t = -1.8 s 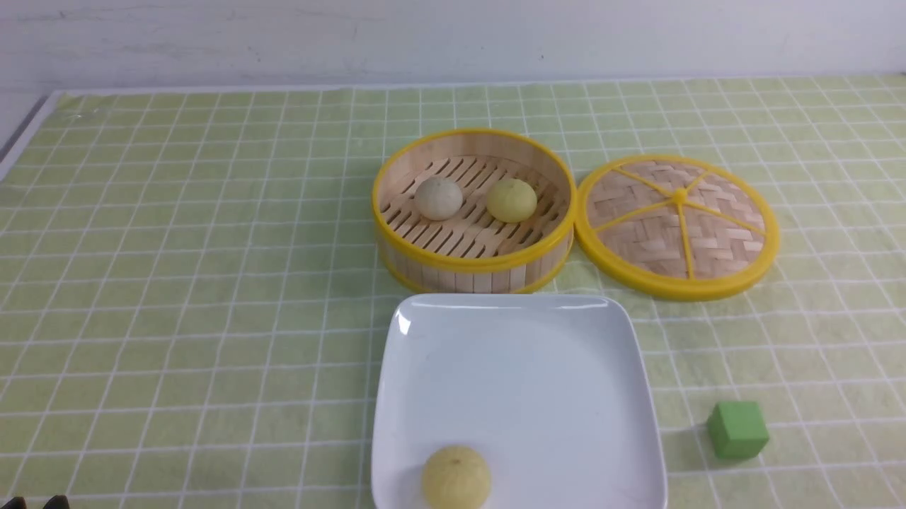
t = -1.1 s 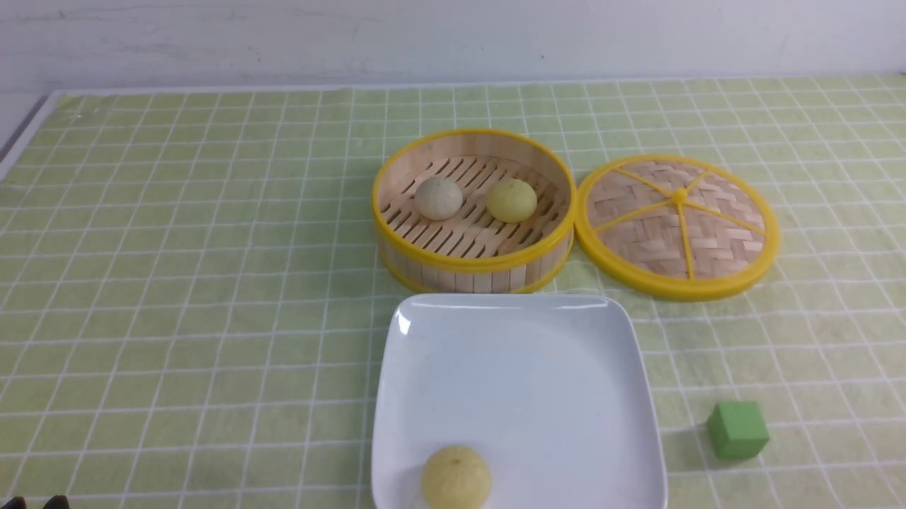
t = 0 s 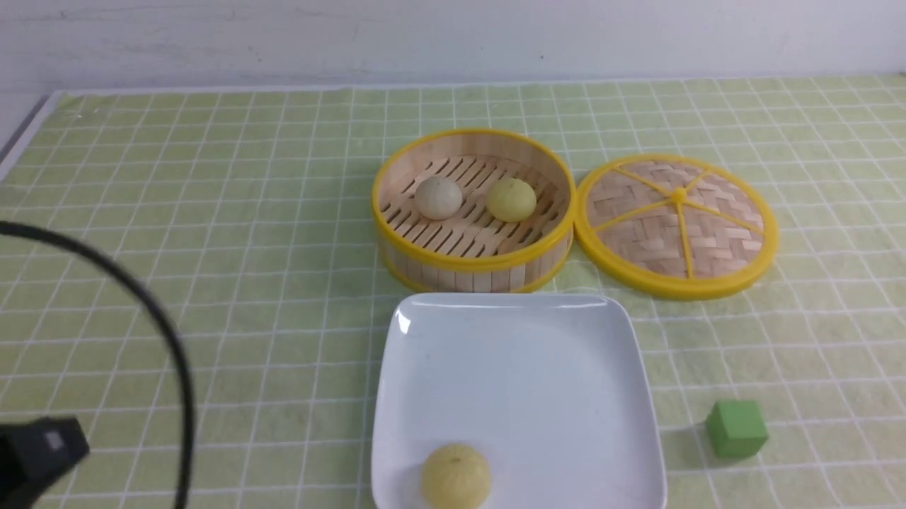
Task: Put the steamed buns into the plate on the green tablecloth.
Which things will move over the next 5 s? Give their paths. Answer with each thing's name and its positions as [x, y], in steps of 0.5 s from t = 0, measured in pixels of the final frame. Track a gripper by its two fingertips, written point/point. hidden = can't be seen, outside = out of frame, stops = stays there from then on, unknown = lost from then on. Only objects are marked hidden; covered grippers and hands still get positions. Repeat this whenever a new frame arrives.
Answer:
yellow steamed bun: [511, 199] [511, 199] [511, 199] [511, 199] [501, 199] [569, 247] [564, 312] [559, 378] stops
robot's left gripper: [61, 421]/[62, 421] [138, 494]/[139, 493] [150, 461]/[164, 456] [137, 452]/[181, 437] [143, 450]/[186, 435] [142, 450]/[186, 435] [141, 444]/[184, 430] [209, 351]/[210, 350] [405, 204]/[416, 201] [413, 184]/[452, 183] [425, 167]/[428, 167]
robot's right gripper: outside [726, 403]/[749, 398] [567, 236]/[605, 223] [515, 190]/[551, 180] [500, 202]/[519, 197] [561, 230]/[564, 229] [523, 359]/[565, 346] [792, 259]/[794, 258] [876, 390]/[877, 390] [850, 382]/[851, 381] [846, 381]/[848, 380]

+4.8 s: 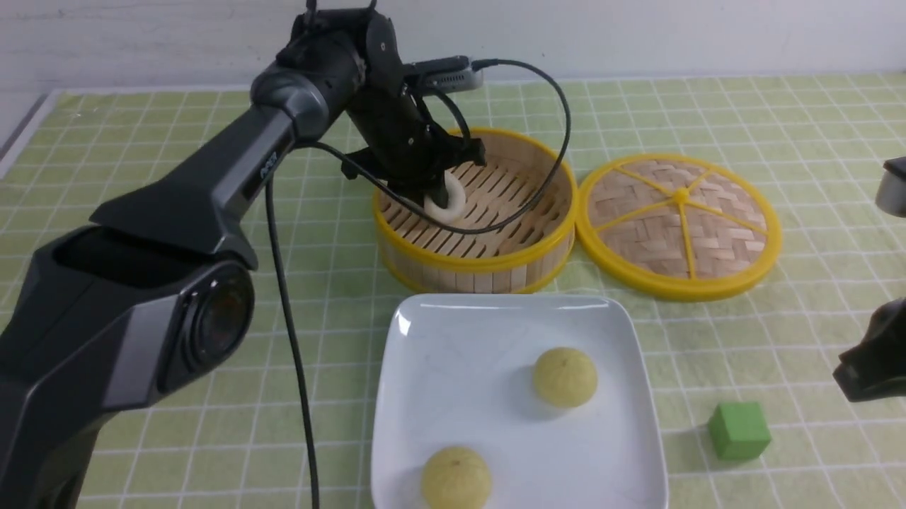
white steamed bun: [443, 197] [418, 209] [478, 373] [469, 376] stops
robot's left gripper: [431, 203]/[441, 203] [416, 206]/[419, 206] [466, 370]/[503, 376] [446, 335]/[505, 349] [451, 337]/[463, 341] [446, 331]/[446, 331] [384, 235]/[384, 235] [146, 251]/[146, 251] outside [133, 360]/[135, 360] [134, 396]/[138, 396]
robot's right gripper: [846, 382]/[848, 381] [845, 382]/[849, 381] [872, 366]/[877, 364] outside outside outside outside outside outside stops

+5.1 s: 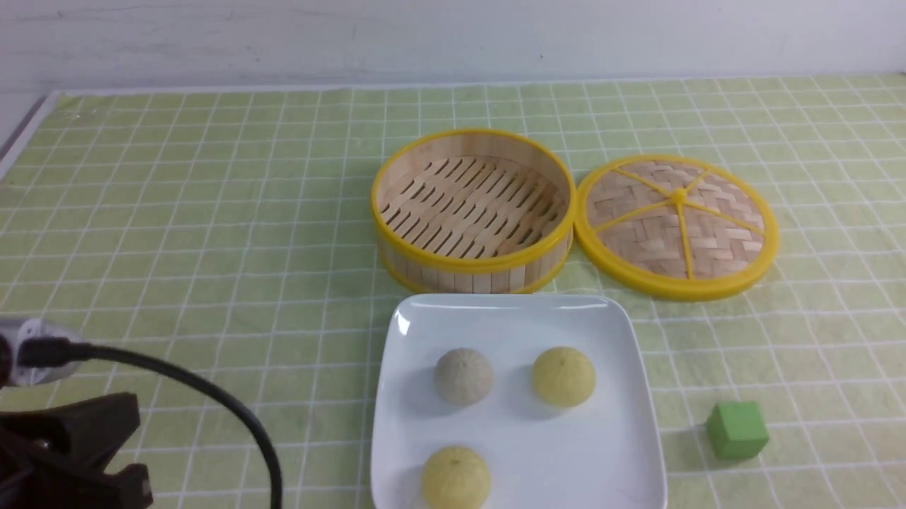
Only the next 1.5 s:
robot's left gripper: [124, 406]/[128, 407] outside outside outside

